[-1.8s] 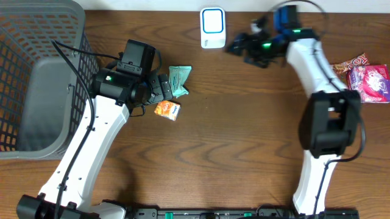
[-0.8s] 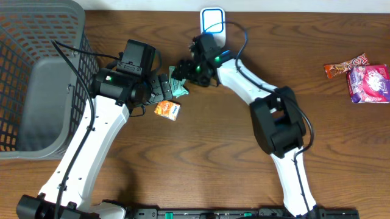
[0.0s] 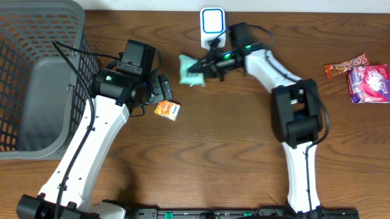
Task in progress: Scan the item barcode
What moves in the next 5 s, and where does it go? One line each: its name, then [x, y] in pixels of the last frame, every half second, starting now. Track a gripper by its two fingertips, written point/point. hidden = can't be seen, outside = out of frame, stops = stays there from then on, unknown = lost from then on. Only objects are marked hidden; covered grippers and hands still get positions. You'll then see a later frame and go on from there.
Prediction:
teal wipes packet: [191, 71] [201, 64] [206, 40] [211, 15] [244, 16] [310, 42] [336, 52] stops
small orange tissue pack: [168, 110] [168, 110] [168, 110] [168, 110] [168, 110] [168, 110] [168, 110] [168, 110] [167, 111] [167, 112] [176, 104]
robot's right gripper: [190, 72]/[190, 72] [199, 65]/[199, 65] [200, 10]/[200, 10] [211, 12]/[211, 12] [251, 13]/[251, 13] [331, 37]/[344, 58] [280, 37]/[294, 53] [193, 77]/[210, 81] [172, 98]/[183, 99] [165, 110]/[173, 109] [174, 111]/[174, 111]

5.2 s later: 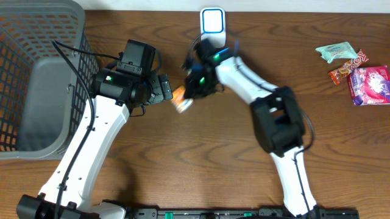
small orange tissue pack: [182, 99] hidden hidden hidden hidden hidden hidden [340, 88] stops
robot's right gripper: [185, 98]/[185, 98] [221, 11]/[221, 11] [225, 20]/[225, 20] [302, 28]/[302, 28] [334, 55]/[365, 62] [342, 55]/[377, 71] [302, 97]/[341, 111] [296, 150]/[335, 160] [296, 157]/[335, 167] [297, 149]/[336, 159] [305, 148]/[344, 157]

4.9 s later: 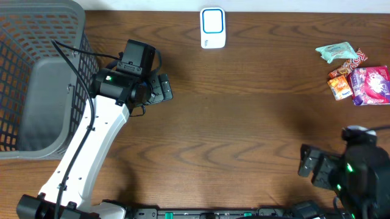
robot's right gripper: [302, 146]/[342, 156] [323, 166]/[363, 174] [326, 157]/[366, 166] [307, 137]/[345, 140] [290, 122]/[325, 121] [281, 121]/[314, 119] [281, 124]/[312, 125] stops

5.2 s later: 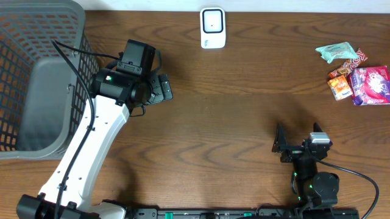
robot's left gripper: [134, 96]/[166, 89] [134, 96]/[166, 89] [134, 96]/[166, 89] [134, 96]/[166, 89] [134, 96]/[165, 89] [126, 106]/[159, 103] [127, 122]/[158, 122] [125, 129]/[155, 131] [121, 128]/[150, 130] [113, 121]/[143, 122] [110, 124]/[141, 125]

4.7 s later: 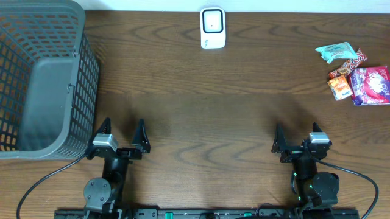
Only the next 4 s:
robot's left gripper: [109, 118]/[141, 120] [110, 124]/[141, 125] [108, 123]/[140, 125] [100, 124]/[132, 124] stops

